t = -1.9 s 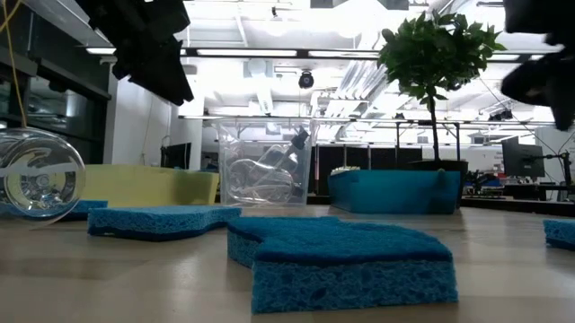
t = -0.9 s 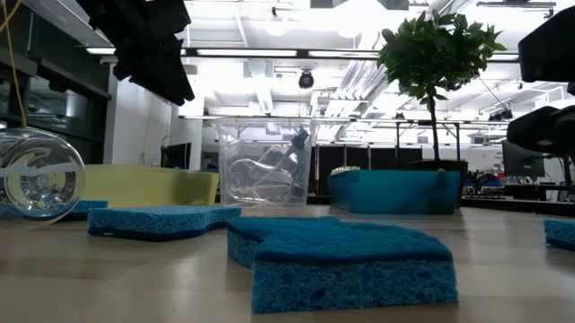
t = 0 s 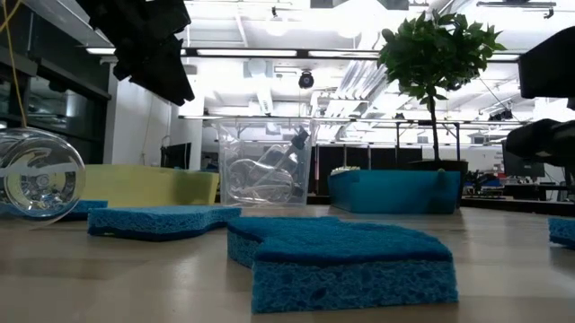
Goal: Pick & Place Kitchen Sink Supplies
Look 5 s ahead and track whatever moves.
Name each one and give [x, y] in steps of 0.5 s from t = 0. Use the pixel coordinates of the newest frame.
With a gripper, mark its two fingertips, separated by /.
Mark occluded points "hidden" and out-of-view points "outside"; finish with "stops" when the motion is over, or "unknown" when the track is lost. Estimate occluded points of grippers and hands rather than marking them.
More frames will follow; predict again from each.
blue sponge: [567, 233] [556, 226] [513, 194] [433, 133] [370, 94] [340, 76] [328, 67] [322, 73] [319, 70] [317, 62] [312, 59]
robot's left gripper: [184, 102]/[193, 98] [184, 102]/[193, 98] [184, 102]/[193, 98] [195, 101]/[204, 96] [239, 69]/[247, 59] [265, 66]/[275, 54] [277, 73]/[289, 60] [285, 73]/[295, 59] [291, 64]/[300, 49] [292, 65]/[301, 50] [296, 64]/[306, 49]
robot's right gripper: outside outside [527, 208]/[526, 208] [430, 136]/[430, 136] [370, 90]/[370, 90] [353, 70]/[353, 70] [344, 62]/[344, 62] [336, 67]/[336, 67] [332, 61]/[332, 61] [331, 54]/[331, 54] [326, 51]/[326, 51]

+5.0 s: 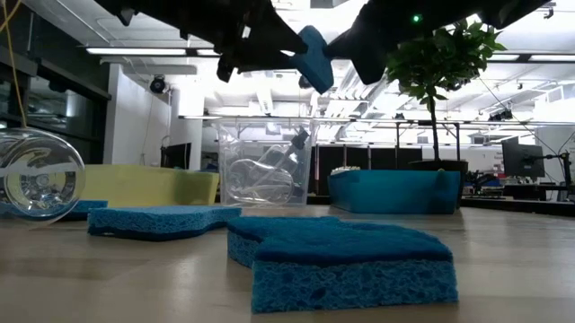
blue sponge: [312, 59] [310, 59] [310, 60] [305, 59] [295, 55] [285, 50] [265, 49] [226, 87] [194, 126] [180, 156] [183, 176]
robot's left gripper: [296, 64]/[306, 49] [297, 62]/[303, 54] [298, 62]/[299, 61] [297, 65]/[297, 65] [296, 66]/[296, 66] [287, 63]/[287, 63] [251, 56]/[251, 56] [217, 87]/[217, 87] [186, 122]/[186, 122] [170, 150]/[170, 150] [170, 172]/[170, 172]
robot's right gripper: [326, 51]/[326, 51] [324, 50]/[324, 50] [324, 50]/[324, 50] [321, 52]/[326, 47] [323, 47]/[335, 37] [343, 29]/[358, 17] [338, 45]/[351, 35] [335, 62]/[345, 56] [335, 66]/[344, 60] [331, 80]/[340, 76] [332, 81]/[340, 77]

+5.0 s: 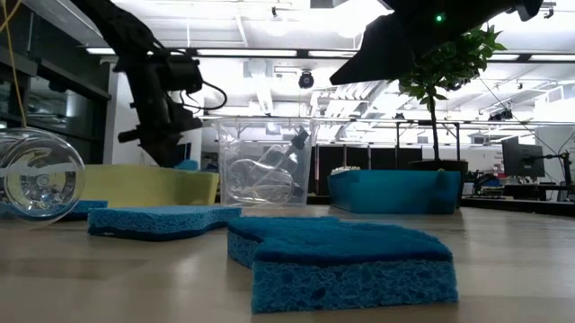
robot's left gripper: [170, 172]/[170, 172] [174, 172]/[177, 171] [172, 171]/[180, 170] [185, 156]/[193, 154] [190, 136]/[197, 133] [198, 103]/[204, 99] [149, 94]/[150, 88] [28, 95]/[7, 87] outside outside outside
robot's right gripper: [332, 81]/[340, 77] [333, 83]/[341, 78] [334, 86]/[342, 81] [334, 87]/[342, 82] [335, 88]/[343, 83] [333, 88]/[338, 85] [334, 90]/[338, 86] stops

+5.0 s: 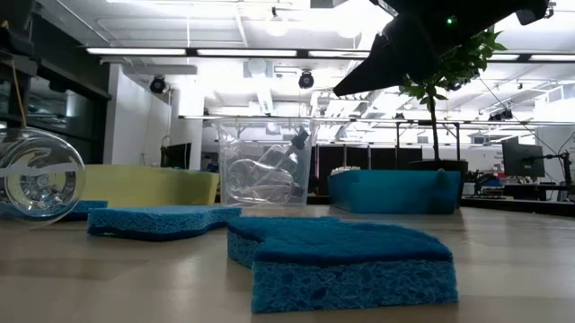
clear soap dispenser bottle: [29, 176] [29, 176] [29, 176] [32, 177] [41, 178] [70, 120] [136, 61] [218, 65] [258, 37] [261, 51] [256, 78]
robot's left gripper: outside outside outside outside outside outside [86, 97]/[76, 95] [181, 106]/[186, 106] [236, 73]/[243, 69] [243, 53]/[252, 44] [242, 88]/[251, 79]

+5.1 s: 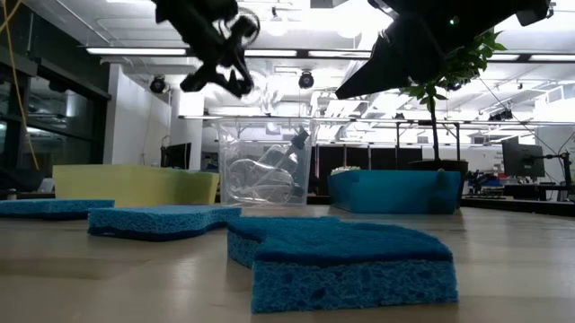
clear soap dispenser bottle: [255, 83] [253, 108] [248, 121] [249, 133] [250, 148] stops
robot's left gripper: [242, 97]/[251, 88] [234, 118]/[245, 110] [231, 120]/[243, 113] [229, 124]/[246, 115] [231, 121]/[248, 110] [226, 96]/[239, 84] [202, 70]/[211, 55] [142, 54]/[147, 38] [91, 23]/outside [49, 26]/outside [10, 63]/outside
robot's right gripper: [337, 96]/[340, 93] [337, 95]/[339, 94] [338, 97]/[340, 96] [341, 101]/[342, 99] [343, 103]/[343, 102] [348, 111]/[348, 109] stops

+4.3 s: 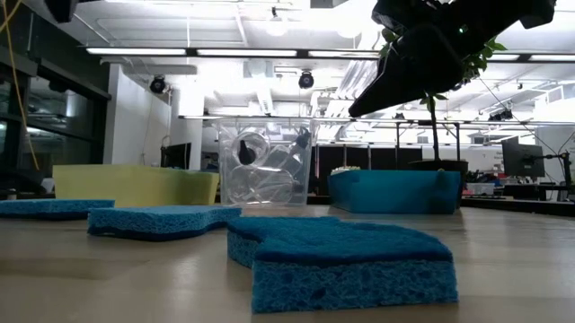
clear soap dispenser bottle: hidden hidden hidden hidden hidden hidden hidden hidden [13, 184] [128, 83] [205, 18]
robot's left gripper: [64, 20]/outside [49, 51]/outside [16, 80]/outside [47, 104]/outside [0, 122]/outside outside outside outside [47, 197]/outside [227, 52]/[219, 60] outside
robot's right gripper: [350, 114]/[350, 112] [350, 114]/[350, 112] [350, 114]/[350, 112] [351, 114]/[350, 112] [353, 117]/[352, 115] [355, 119]/[354, 117] [355, 119]/[354, 117] [354, 119]/[353, 117] [355, 119]/[354, 117] [356, 120]/[354, 118] [362, 128]/[361, 125]

